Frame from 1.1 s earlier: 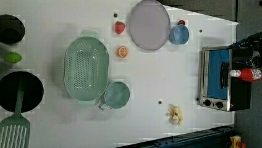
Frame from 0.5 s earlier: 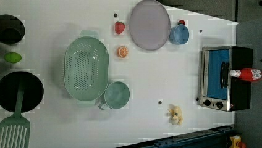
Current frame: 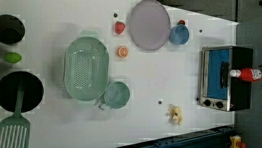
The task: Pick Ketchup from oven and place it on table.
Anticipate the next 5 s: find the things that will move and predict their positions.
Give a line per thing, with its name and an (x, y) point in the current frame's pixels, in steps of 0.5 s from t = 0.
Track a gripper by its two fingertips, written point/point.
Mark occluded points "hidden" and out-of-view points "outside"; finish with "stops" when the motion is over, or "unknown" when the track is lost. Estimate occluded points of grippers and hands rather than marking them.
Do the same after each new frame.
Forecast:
red ketchup bottle: (247, 74) (247, 74) (246, 75) (246, 76) (253, 76) hidden hidden (203, 58) (180, 74) (176, 75) (172, 72)
black robot gripper: outside outside outside (248, 69)/(248, 84) (255, 68)/(256, 84) outside outside (195, 50)/(210, 63) (175, 66)/(187, 77) (175, 65)/(187, 77) (191, 53)/(201, 67)

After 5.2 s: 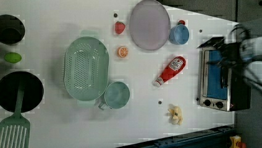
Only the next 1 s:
black robot gripper: (197, 48)/(206, 63) (240, 36)/(247, 56) (244, 34)/(252, 55)

